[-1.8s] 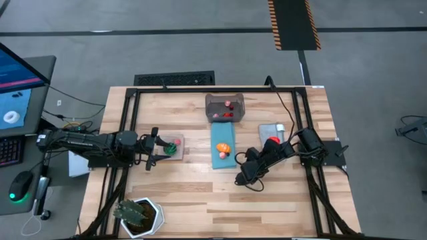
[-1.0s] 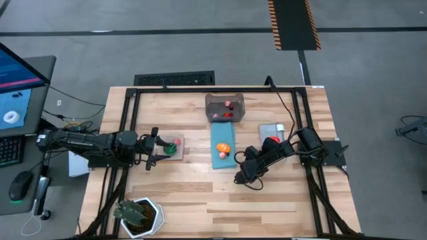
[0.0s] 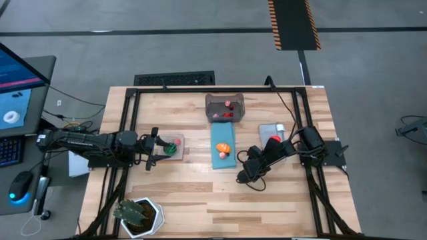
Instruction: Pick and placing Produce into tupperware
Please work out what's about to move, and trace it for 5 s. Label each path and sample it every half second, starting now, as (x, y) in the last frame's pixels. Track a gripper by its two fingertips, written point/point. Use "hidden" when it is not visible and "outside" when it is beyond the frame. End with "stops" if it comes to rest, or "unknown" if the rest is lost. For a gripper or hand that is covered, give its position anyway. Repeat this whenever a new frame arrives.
robot's right gripper: (270, 151)/(272, 148) (268, 151)/(268, 151) (248, 142)/(248, 142) (228, 109)/(228, 109) (228, 94)/(228, 94) (225, 98)/(225, 98) (224, 101)/(224, 100) (230, 111)/(231, 109) (247, 135)/(249, 131) (258, 146)/(266, 133) (264, 159)/(271, 144)

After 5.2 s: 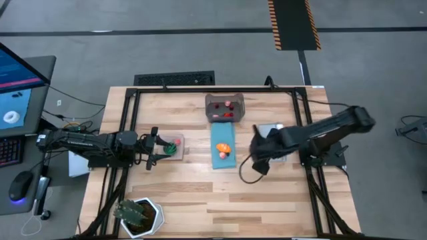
robot's right gripper: (258, 161)/(265, 147) (270, 145)/(279, 134) (266, 148)/(274, 136) (267, 155)/(273, 142) (264, 162)/(270, 149) (267, 148)/(274, 138) (270, 144)/(276, 134) (271, 144)/(277, 134) (271, 145)/(277, 135) stops

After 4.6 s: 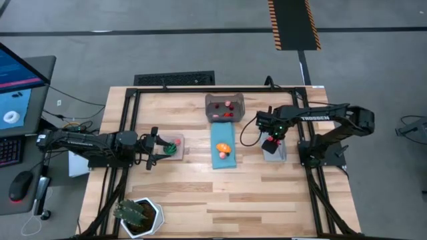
red toy apple: (274, 141) (273, 141) (272, 140) (263, 130) (247, 116) (230, 102) (219, 104) (212, 109) stops
robot's right gripper: (270, 147)/(276, 138) (270, 147)/(275, 138) (269, 146)/(274, 138) (258, 137)/(264, 128) (239, 120)/(244, 111) (228, 105)/(233, 97) (224, 104)/(231, 93) (229, 119)/(234, 108) (222, 147)/(224, 133) (212, 149)/(220, 136) (207, 151)/(219, 145)

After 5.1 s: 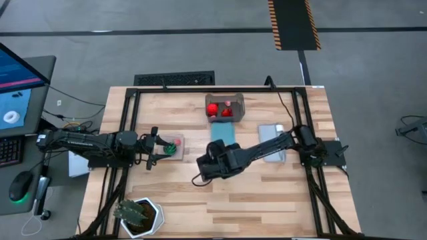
robot's right gripper: (207, 153)/(219, 148) (210, 163)/(224, 162) (214, 161)/(227, 160) (216, 155)/(229, 156) (215, 154)/(228, 154) (216, 154)/(227, 154) (216, 154)/(227, 155) (218, 154)/(224, 155) (219, 152)/(225, 153) (224, 136)/(228, 136) (224, 113)/(229, 113)

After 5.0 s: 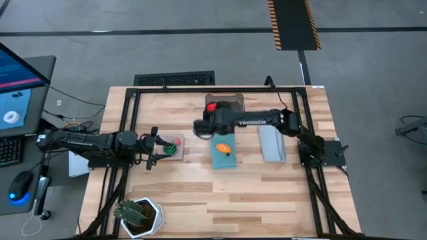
robot's right gripper: (224, 113)/(229, 113) (221, 102)/(227, 102) (219, 112)/(232, 111) (217, 131)/(233, 130) (214, 145)/(230, 149) (212, 147)/(228, 151) (214, 146)/(229, 152) stops

